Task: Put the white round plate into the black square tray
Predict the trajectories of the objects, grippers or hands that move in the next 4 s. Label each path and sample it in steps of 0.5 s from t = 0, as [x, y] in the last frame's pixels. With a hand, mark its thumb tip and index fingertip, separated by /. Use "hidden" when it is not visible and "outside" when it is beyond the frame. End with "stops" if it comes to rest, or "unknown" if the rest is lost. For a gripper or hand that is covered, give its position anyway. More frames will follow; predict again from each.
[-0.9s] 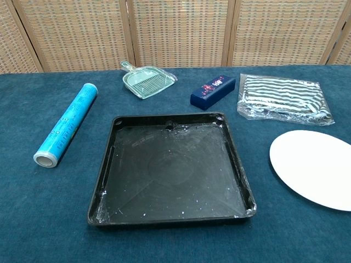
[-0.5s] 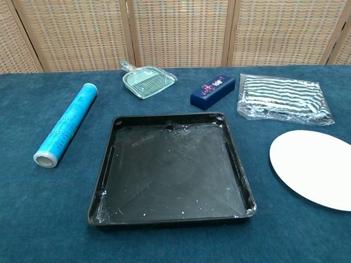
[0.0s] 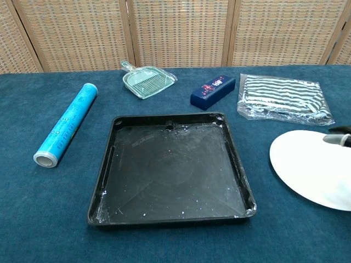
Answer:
white round plate: [324, 170] [324, 170] [323, 162] [320, 136] [294, 86] [220, 89] [165, 134] [157, 158] [160, 169]
five-fingered robot hand: [350, 203]/[324, 139] [346, 213]/[307, 152] [342, 196]/[312, 160] [338, 149]/[327, 138] [315, 86]/[312, 81] [243, 79]/[238, 75] [196, 122]/[171, 104] [210, 143]/[150, 91] [274, 124]/[212, 74]

